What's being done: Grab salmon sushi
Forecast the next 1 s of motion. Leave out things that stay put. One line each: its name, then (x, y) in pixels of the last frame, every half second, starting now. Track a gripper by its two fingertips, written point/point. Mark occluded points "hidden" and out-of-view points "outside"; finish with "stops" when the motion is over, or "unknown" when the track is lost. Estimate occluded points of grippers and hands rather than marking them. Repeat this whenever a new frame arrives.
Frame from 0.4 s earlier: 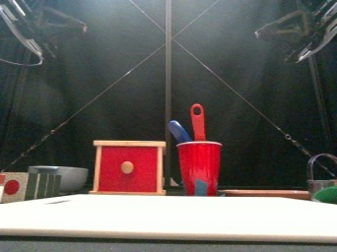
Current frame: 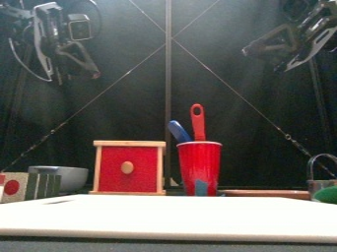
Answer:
left gripper: (98, 75)/(95, 78) (36, 124)/(31, 124) (3, 132)/(0, 130)
right gripper: (243, 51)/(245, 54) (240, 68)/(242, 73) (241, 83)/(244, 87)

